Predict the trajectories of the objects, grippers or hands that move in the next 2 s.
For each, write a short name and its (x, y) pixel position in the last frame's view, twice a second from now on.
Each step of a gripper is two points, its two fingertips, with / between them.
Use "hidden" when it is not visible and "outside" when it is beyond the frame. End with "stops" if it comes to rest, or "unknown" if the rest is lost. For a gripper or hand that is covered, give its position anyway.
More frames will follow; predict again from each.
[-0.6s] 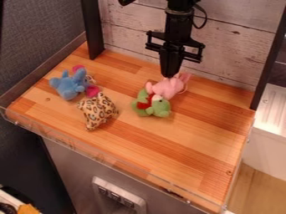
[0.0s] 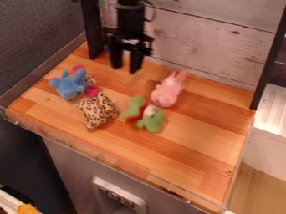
blue plush mouse: (73, 84) (69, 84) (62, 83) (60, 82) (59, 82)
black robot gripper: (116, 68)/(134, 73) (81, 74)/(100, 78) (64, 75)/(83, 79) (67, 78)/(80, 81) (69, 82)/(77, 84)

